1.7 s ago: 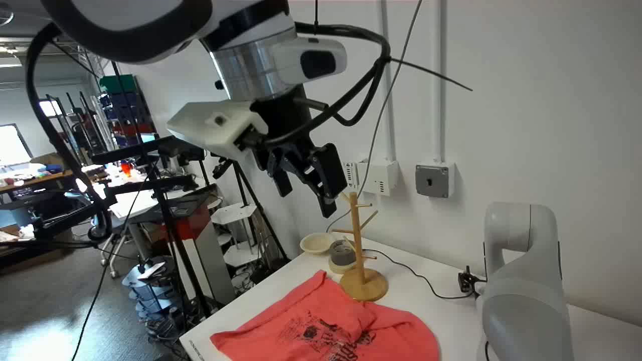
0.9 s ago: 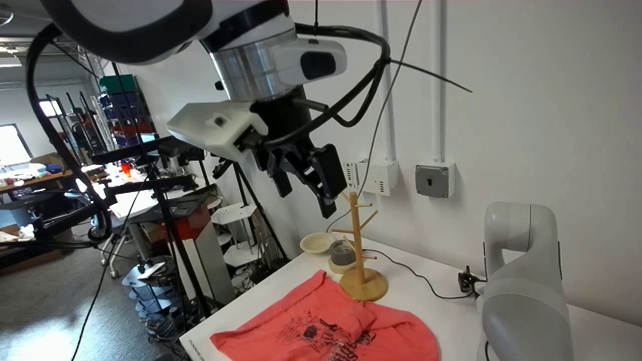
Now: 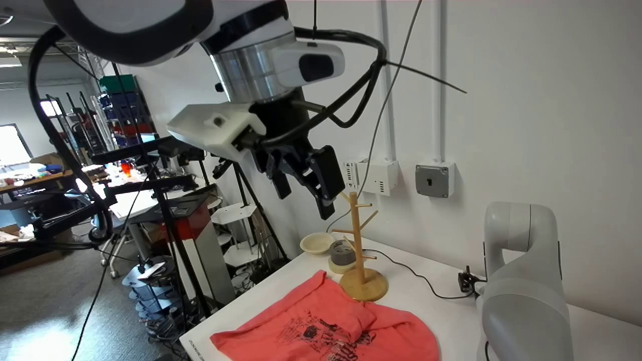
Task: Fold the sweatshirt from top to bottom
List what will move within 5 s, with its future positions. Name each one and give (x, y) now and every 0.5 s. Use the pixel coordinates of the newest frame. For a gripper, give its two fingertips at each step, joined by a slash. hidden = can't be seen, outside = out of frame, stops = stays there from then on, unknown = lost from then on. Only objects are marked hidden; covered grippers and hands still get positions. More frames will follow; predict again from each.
gripper: (329, 217)/(289, 199) (353, 189)/(313, 176) (349, 194)/(310, 182) (332, 258)/(303, 240) (335, 306)/(309, 281) (333, 342)/(308, 312) outside outside outside outside outside

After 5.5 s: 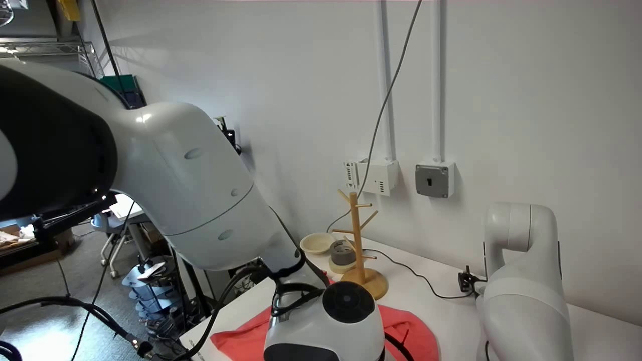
coral red sweatshirt: (331, 335) (331, 335) (334, 336) (337, 337) (345, 339) (336, 338) (317, 335) (301, 333) (296, 332) (295, 331) (289, 329)
gripper: outside outside outside outside outside outside/(354, 359) (309, 344)/(308, 342) (276, 340)/(275, 338) (273, 350)/(272, 348) (270, 337)/(269, 336) (258, 313)/(257, 312)

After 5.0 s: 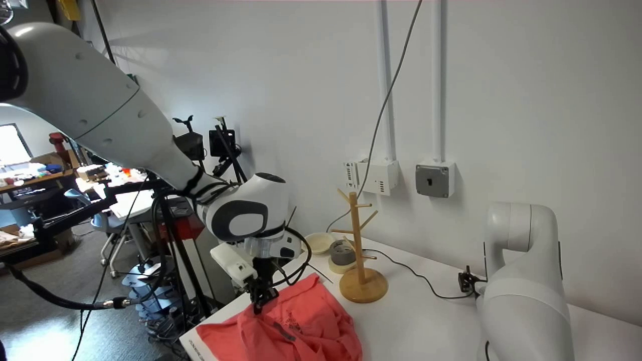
gripper: (258, 313)/(257, 312) (262, 304)/(261, 303) (257, 321)/(256, 319) (244, 328)/(244, 326) (246, 340)/(239, 325) (253, 348)/(239, 324) (267, 332)/(253, 309) (311, 337)/(298, 309) outside/(312, 328) outside/(320, 345) outside/(310, 352)

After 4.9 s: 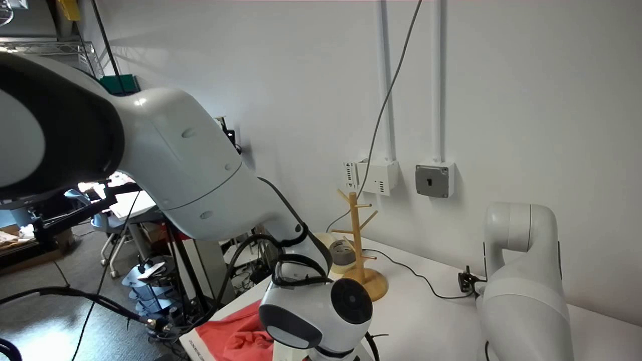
gripper: outside/(311, 351) outside/(311, 359) outside outside (290, 325)/(289, 324) (289, 296)/(288, 295) (295, 284)/(295, 283) (304, 274)/(301, 269) (307, 283)/(297, 267) (289, 315)/(278, 292) (268, 338)/(258, 313)

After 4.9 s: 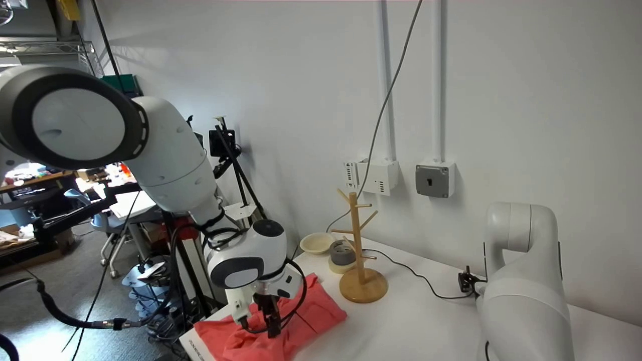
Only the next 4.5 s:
coral red sweatshirt: (274, 323) (274, 323) (282, 328) (306, 337) (318, 342) (313, 338) (309, 335) stops
gripper: (272, 334)/(262, 309) (267, 345)/(254, 322) outside/(267, 351) outside outside outside outside/(281, 347) (295, 353)/(280, 328) (294, 323)/(277, 300) (290, 318)/(273, 294)

